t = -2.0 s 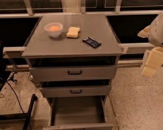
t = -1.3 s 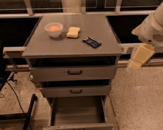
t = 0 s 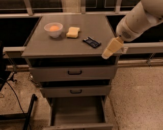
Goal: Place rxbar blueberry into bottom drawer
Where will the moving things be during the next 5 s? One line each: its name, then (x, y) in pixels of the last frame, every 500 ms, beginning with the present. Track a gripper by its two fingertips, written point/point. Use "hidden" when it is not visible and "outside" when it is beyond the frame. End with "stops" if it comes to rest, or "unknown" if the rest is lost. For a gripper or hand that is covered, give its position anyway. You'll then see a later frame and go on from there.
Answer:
robot gripper with yellow fingers: (104, 57)/(119, 31) (100, 50)/(115, 28) (95, 44)/(111, 25) (92, 39)/(109, 23) (90, 38)/(108, 23) (89, 39)/(107, 24) (87, 40)/(105, 25) (84, 40)/(102, 25) (85, 40)/(100, 27) (84, 43)/(99, 30) (84, 45)/(98, 33)

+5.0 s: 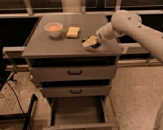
dark blue rxbar blueberry: (92, 42) (92, 42) (92, 42) (92, 42) (92, 42) (92, 42) (92, 42) (94, 41) (95, 40) (96, 33) (98, 28)
robot gripper with yellow fingers: (84, 45)/(98, 33) (84, 45)/(98, 33) (84, 44)/(99, 33) (84, 44)/(98, 33) (84, 46)/(98, 34) (85, 45)/(97, 35) (87, 43)/(94, 37) (90, 42)/(93, 38) (91, 40)/(93, 36) (92, 32)/(95, 29) (94, 28)/(96, 25)

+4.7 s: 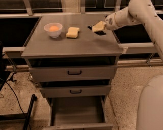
dark blue rxbar blueberry: (97, 30) (98, 27) (99, 24) (100, 27) (101, 33) (102, 41) (100, 48) (100, 53) (97, 63) (94, 73) (91, 80)
robot gripper with yellow fingers: (93, 30)/(95, 27) (95, 27)/(97, 24) (97, 24)/(98, 22) (97, 27)/(99, 23) (99, 34)/(100, 28) (100, 43)/(101, 35) (98, 52)/(99, 43) (97, 57)/(98, 47) (95, 67)/(94, 58) (92, 78)/(91, 68) (90, 84)/(89, 75)

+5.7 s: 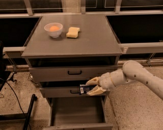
dark blue rxbar blueberry: (88, 89) (87, 96) (87, 102) (89, 103) (90, 105) (91, 106) (91, 107) (89, 108) (87, 109) (85, 112) (85, 114)
robot gripper with yellow fingers: (87, 93)/(86, 84) (87, 100)/(85, 91) (87, 107)/(85, 97) (88, 107)/(87, 98) (90, 109)/(89, 100) (91, 110)/(90, 102) (90, 111)/(90, 103) (88, 111)/(88, 104) (86, 113)/(86, 105) (84, 115)/(84, 107) (84, 117)/(84, 110)

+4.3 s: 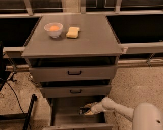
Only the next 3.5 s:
dark blue rxbar blueberry: (85, 111) (85, 113) (84, 114) stops
robot gripper with yellow fingers: (85, 114)/(85, 106) (84, 116)/(84, 109) (84, 117)/(83, 110) (83, 118)/(83, 111) (83, 118)/(83, 111) (83, 118)/(83, 111) (84, 120)/(84, 108) (85, 124)/(86, 105)

